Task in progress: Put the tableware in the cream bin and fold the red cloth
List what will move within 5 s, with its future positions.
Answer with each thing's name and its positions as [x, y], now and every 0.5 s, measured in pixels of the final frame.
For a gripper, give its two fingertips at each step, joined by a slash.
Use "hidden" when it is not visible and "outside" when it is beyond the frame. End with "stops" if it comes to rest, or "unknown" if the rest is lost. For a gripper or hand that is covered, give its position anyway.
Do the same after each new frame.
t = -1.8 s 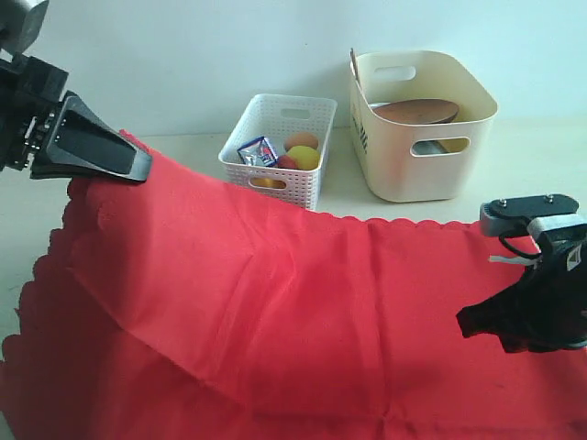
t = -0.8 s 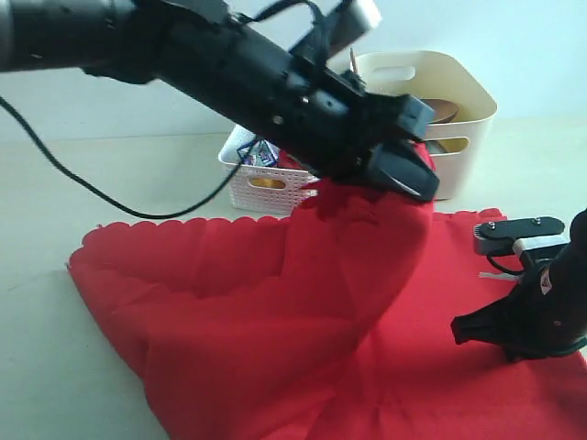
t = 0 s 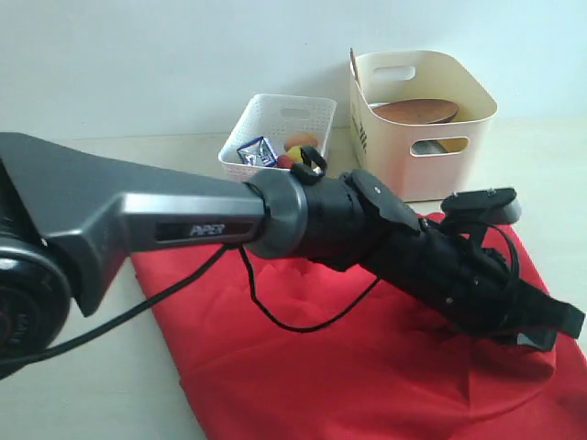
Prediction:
robot's left gripper: outside outside outside [432, 375]/outside [168, 202]/[225, 224] [77, 138]/[145, 148] stops
robot's right gripper: outside outside outside [494, 231]/[495, 231] [357, 246]/[390, 244] [267, 258]/[297, 246] [270, 278]/[300, 264] [265, 292]/[294, 278] [254, 298]/[281, 285] [252, 318]/[262, 311] [259, 271]/[259, 271]

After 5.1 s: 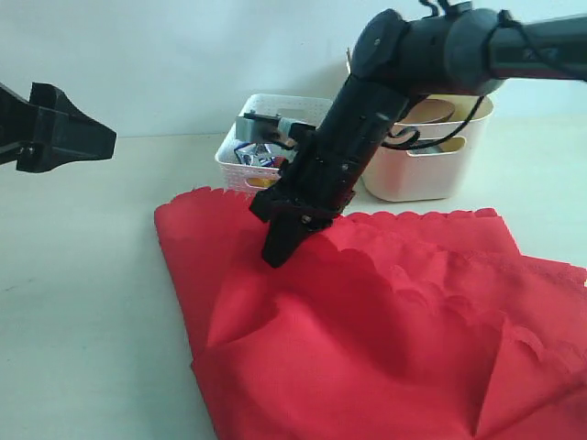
red scalloped cloth: [371, 324] [402, 323] [429, 327] [442, 324] [444, 323] [441, 324] [437, 326] [467, 326] [505, 326] [543, 326] [571, 319]
robot's left gripper: [76, 135]/[144, 146] [76, 136]/[144, 147] [73, 136]/[141, 147] [69, 134]/[138, 146] [13, 104]/[87, 121] outside outside outside outside outside outside
robot's right gripper: [271, 262]/[271, 261] [380, 290]/[381, 289] [507, 352]/[508, 352] [515, 349]/outside [549, 308]/outside [526, 332]/outside [521, 348]/outside [555, 360]/[560, 361] outside outside outside

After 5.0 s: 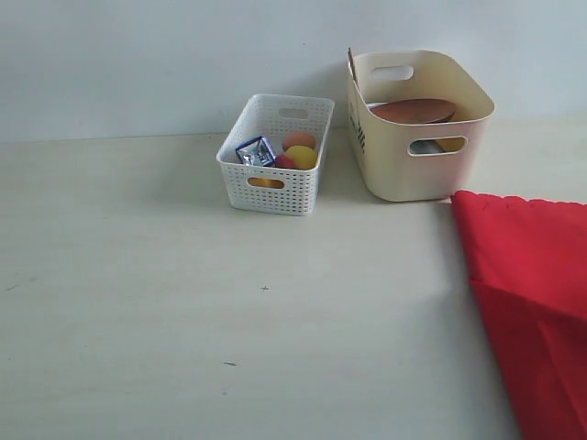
red scalloped cloth: [571, 319] [584, 301] [580, 270] [569, 232] [556, 197] [557, 188] stops

